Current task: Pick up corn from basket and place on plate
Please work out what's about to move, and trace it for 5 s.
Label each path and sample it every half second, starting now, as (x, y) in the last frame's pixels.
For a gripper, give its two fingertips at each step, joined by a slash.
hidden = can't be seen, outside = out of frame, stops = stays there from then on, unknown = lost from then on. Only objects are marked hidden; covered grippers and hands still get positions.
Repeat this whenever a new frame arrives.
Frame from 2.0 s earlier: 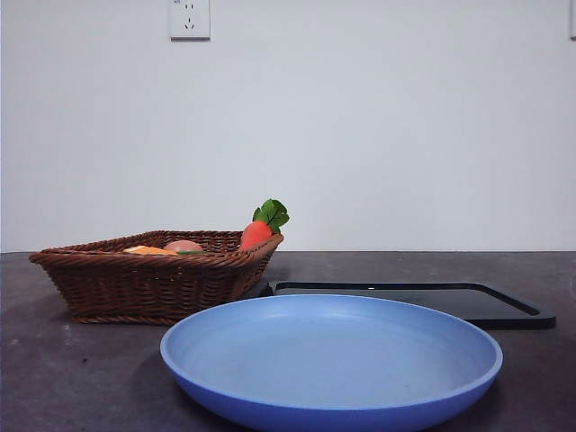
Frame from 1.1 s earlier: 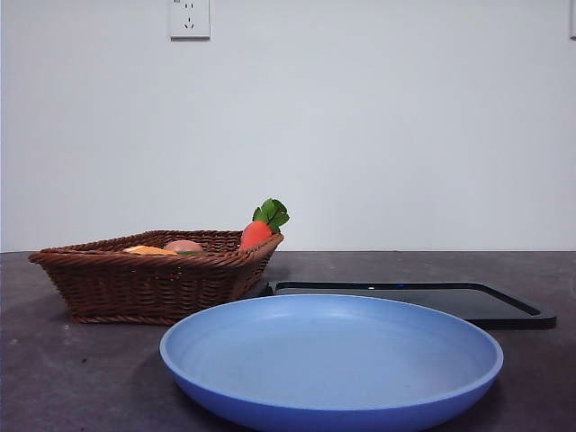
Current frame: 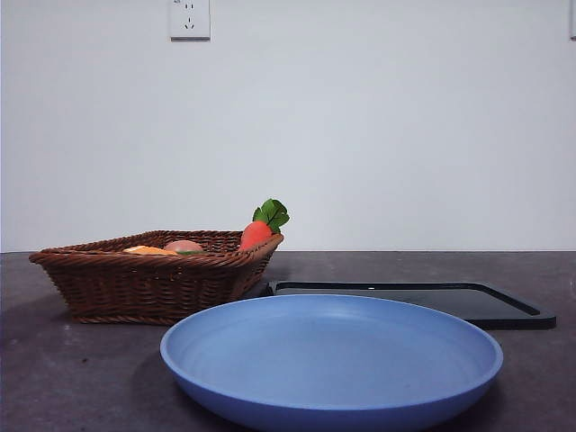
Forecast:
blue plate: (331, 362) (331, 362) (331, 362) (331, 362) (331, 362) (346, 360) (409, 249) (445, 171) (443, 180) (436, 208) (375, 233)
orange corn cob: (149, 264) (149, 264) (149, 264) (149, 264) (149, 264) (149, 264) (149, 264) (149, 264) (153, 232) (160, 154) (278, 152)
left gripper: outside outside outside outside outside outside (36, 147)/(99, 113) (88, 203)/(150, 186) (126, 231)/(184, 230) (138, 159)/(191, 163) (253, 159)/(312, 166)
right gripper: outside (570, 101)/(574, 136) (497, 162)/(538, 195) (432, 243)/(471, 269) (424, 300)/(450, 314) (439, 319)/(455, 325) (506, 215)/(520, 223) (544, 143)/(556, 153) (540, 153)/(553, 162) (533, 180)/(545, 189) (470, 230)/(484, 236)

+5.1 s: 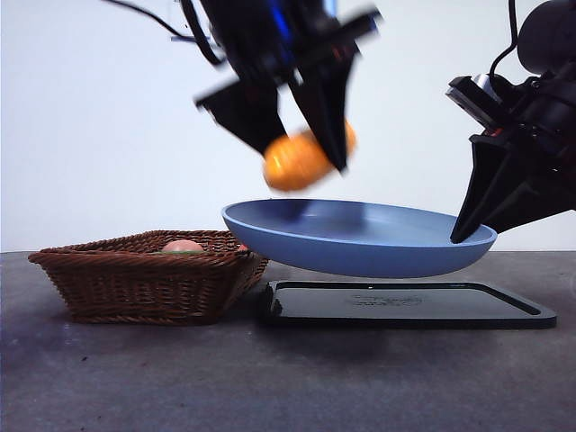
blue plate: (359, 239) (363, 253) (374, 241) (409, 237) (401, 267) (400, 286) stops
orange corn cob: (309, 156) (343, 230) (371, 222) (425, 230) (414, 259) (411, 277) stops
left gripper: (283, 164)/(343, 171) (315, 231)/(376, 238) (307, 148)/(374, 138) (274, 4)/(337, 0) outside outside outside outside outside outside outside
right gripper: (455, 241)/(468, 247) (458, 245)/(472, 250) (469, 240)/(481, 244) (499, 236)/(508, 242) (475, 262)/(492, 273) (461, 265)/(496, 288) (511, 119)/(546, 138) (550, 109)/(565, 121) (544, 104)/(557, 112) stops

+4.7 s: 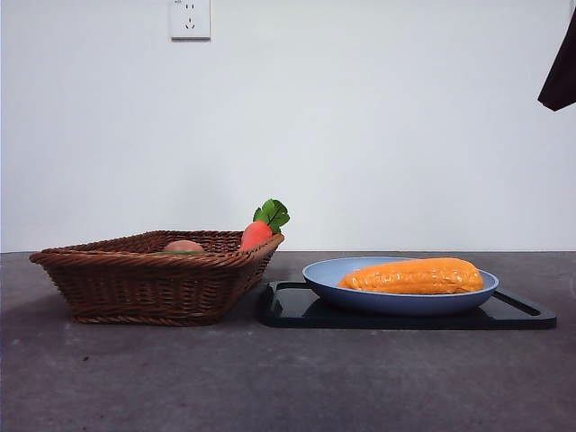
right gripper: (540, 101)/(553, 110) (540, 101)/(553, 110) (540, 101)/(553, 110) (540, 101)/(553, 110) (537, 99)/(551, 108) (537, 99)/(551, 108) (537, 98)/(551, 108) (552, 40)/(562, 50) outside outside outside

